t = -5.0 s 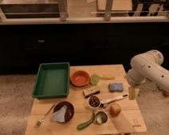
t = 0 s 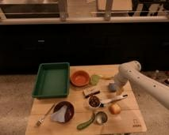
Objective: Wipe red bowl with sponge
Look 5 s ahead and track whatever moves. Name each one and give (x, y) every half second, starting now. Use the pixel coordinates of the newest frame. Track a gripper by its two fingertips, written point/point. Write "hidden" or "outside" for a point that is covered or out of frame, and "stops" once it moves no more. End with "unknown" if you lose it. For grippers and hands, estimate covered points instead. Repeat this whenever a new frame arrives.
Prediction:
blue sponge: (116, 87) (115, 86) (114, 84) (113, 83) (112, 81) (111, 79) (110, 78) (109, 76) (107, 74) (106, 73) (105, 71)
robot's right gripper: (117, 93)/(111, 78) (117, 94)/(111, 79) (116, 93)/(111, 79) (115, 91)/(111, 82) (115, 86)/(114, 84) (116, 84)/(116, 83) (117, 81)/(117, 80) (116, 77)/(115, 76) (113, 75)/(113, 74) (109, 72)/(108, 71) (104, 70)/(104, 69)

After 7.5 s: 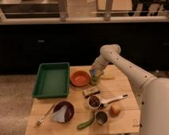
blue sponge: (94, 72) (93, 72) (91, 72) (88, 71) (84, 72) (82, 74) (79, 75) (76, 76) (75, 78) (76, 80) (78, 81)
red bowl: (80, 79) (80, 79) (79, 79) (79, 79) (79, 79) (79, 79) (80, 79) (79, 81) (79, 83) stops
robot's right gripper: (94, 72)/(93, 71) (93, 72)/(92, 71) (91, 72)/(90, 71) (88, 71)/(87, 70) (83, 72)/(83, 71) (81, 73)/(81, 72) (79, 74)/(78, 73) (75, 75)/(75, 75) (74, 78)/(73, 77) (74, 82)/(73, 81) (77, 84)/(76, 83)

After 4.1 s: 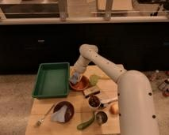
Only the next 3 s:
blue sponge: (75, 79) (77, 80) (79, 82) (80, 81) (80, 79) (76, 79) (74, 80)
robot's right gripper: (74, 78)/(73, 78) (74, 82)/(73, 82) (78, 83)/(77, 83) (80, 81)/(80, 81) (80, 78)/(79, 78) (75, 78)/(75, 78) (73, 81)/(72, 80)

